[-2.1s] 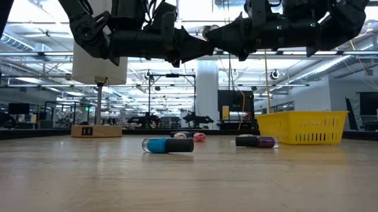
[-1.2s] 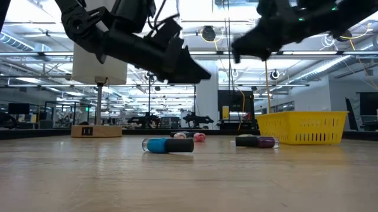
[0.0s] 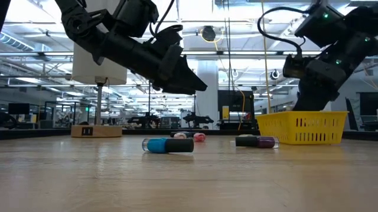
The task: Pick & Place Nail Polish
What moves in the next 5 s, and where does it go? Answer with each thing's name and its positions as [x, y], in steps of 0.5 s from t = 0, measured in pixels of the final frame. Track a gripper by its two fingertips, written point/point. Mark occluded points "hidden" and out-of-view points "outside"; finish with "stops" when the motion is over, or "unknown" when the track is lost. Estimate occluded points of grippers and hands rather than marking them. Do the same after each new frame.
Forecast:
robot's left gripper: [197, 93]/[206, 89] [197, 93]/[206, 89] [196, 95]/[205, 92] [175, 97]/[188, 95] [171, 109]/[178, 109] [179, 127]/[182, 132] [172, 139]/[171, 143] [170, 134]/[176, 137] [190, 107]/[198, 109] [193, 122]/[199, 127] [193, 123]/[197, 128]
robot's right gripper: [293, 113]/[293, 115] [292, 114]/[293, 117] [287, 108]/[289, 115] [260, 55]/[259, 65] [257, 44]/[254, 53] stops

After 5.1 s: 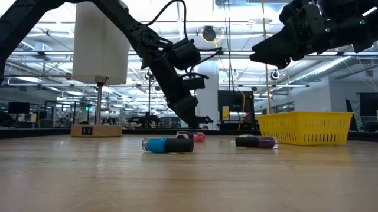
black nail polish bottle: [185, 135] [185, 135] [176, 136] [150, 137] [150, 137] [150, 137] [151, 137] [151, 137] [151, 137] [159, 128] [198, 81]
robot's left gripper: [192, 125]/[196, 130] [182, 134]/[187, 136] [170, 141]/[173, 141] [161, 138]/[162, 137] [149, 138]/[146, 139] [155, 138]/[154, 139] [154, 143]/[152, 145] [155, 143]/[151, 146] [154, 144]/[152, 146] [156, 145]/[156, 146] [200, 93]/[200, 92]

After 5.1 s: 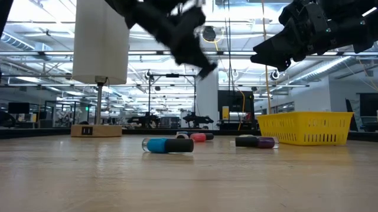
black nail polish bottle: [206, 72] [238, 19] [252, 25] [248, 35] [248, 35] [248, 41] [263, 59] [288, 85] [307, 104] [312, 108] hidden
robot's left gripper: [214, 70]/[214, 69] [244, 9]/[245, 8] [256, 18]/[257, 16] [253, 27]/[254, 26] [253, 27]/[254, 25] [247, 36]/[255, 30] [221, 42]/[235, 35] [191, 72]/[204, 74] [190, 76]/[204, 77] stops
robot's right gripper: [258, 46]/[255, 55] [258, 47]/[256, 57] [249, 52]/[248, 62] [245, 35]/[245, 45] [245, 37]/[245, 42] [245, 40]/[245, 45] [258, 52]/[258, 56] [294, 84]/[293, 89] [312, 103]/[311, 108] [316, 104]/[315, 112] [310, 85]/[309, 96]

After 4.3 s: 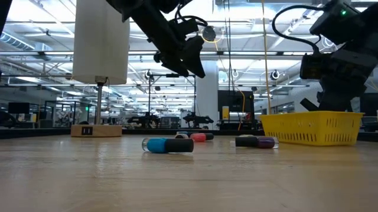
yellow plastic basket: [311, 128] [311, 128] [311, 128] [310, 128] [308, 128] [304, 128] stops
robot's left gripper: [190, 76]/[204, 77] [189, 77]/[202, 79] [188, 78]/[202, 79] [187, 79]/[201, 81] [185, 81]/[199, 82] [179, 92]/[191, 98] [176, 120]/[186, 125] [175, 121]/[171, 123] [178, 120]/[158, 123] [183, 148]/[163, 158] [175, 153]/[157, 159]
robot's right gripper: [319, 108]/[319, 113] [311, 99]/[311, 110] [328, 90]/[330, 93] [354, 113]/[355, 114] [341, 105]/[342, 106] [342, 98]/[342, 100] [328, 77]/[328, 80] [283, 33]/[282, 36] [285, 13]/[283, 16] [290, 0]/[287, 4] outside/[288, 4]

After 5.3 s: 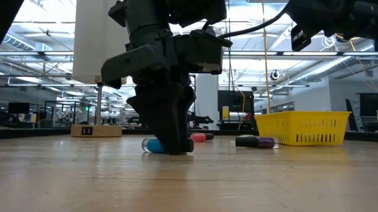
turquoise nail polish bottle: [168, 145] [170, 145] [238, 57] [272, 13] [269, 18] [266, 23] [265, 26] [265, 29] [265, 31] [274, 61] [283, 95]
robot's left gripper: [174, 154]/[164, 158] [174, 154]/[172, 154] [250, 53]/[249, 51] [282, 0]/outside [274, 6]/[276, 4] [271, 16]/[272, 14] [271, 19]/[272, 18] [272, 19]/[273, 18] [272, 19]/[276, 15] [250, 32]/[267, 25] [202, 91]/[216, 91]
robot's right gripper: [290, 1]/[288, 5] [290, 3]/[287, 6] [284, 21]/[282, 24] [283, 41]/[281, 43] [279, 56]/[278, 59] [273, 32]/[270, 43] [262, 26]/[260, 35] [261, 28]/[260, 33] [261, 30]/[260, 34] [263, 52]/[263, 56] [287, 95]/[287, 99]

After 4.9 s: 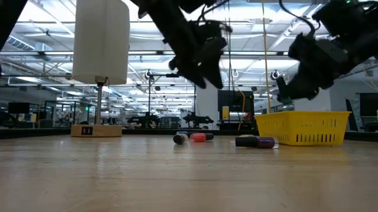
turquoise nail polish bottle: [283, 91] [283, 112] hidden hidden hidden hidden hidden hidden hidden hidden hidden
coral red nail polish bottle: [201, 137] [201, 137] [201, 137] [201, 137] [201, 137] [201, 137] [198, 135] [212, 105] [245, 50] [245, 30] [239, 31]
robot's left gripper: [207, 87]/[221, 87] [199, 98]/[213, 98] [199, 98]/[214, 99] [197, 120]/[212, 122] [197, 137]/[213, 142] [197, 140]/[211, 143] [203, 141]/[205, 142] [225, 105]/[226, 105] [264, 41]/[265, 40] [245, 14]/[245, 11] [247, 17]/[247, 14]
robot's right gripper: [283, 89]/[283, 93] [289, 97]/[289, 102] [281, 84]/[281, 90] [280, 82]/[280, 88] [279, 81]/[279, 87] [279, 81]/[279, 87] [279, 81]/[279, 87] [280, 81]/[279, 88] [288, 93]/[287, 98] [276, 78]/[275, 84] [260, 38]/[256, 49]

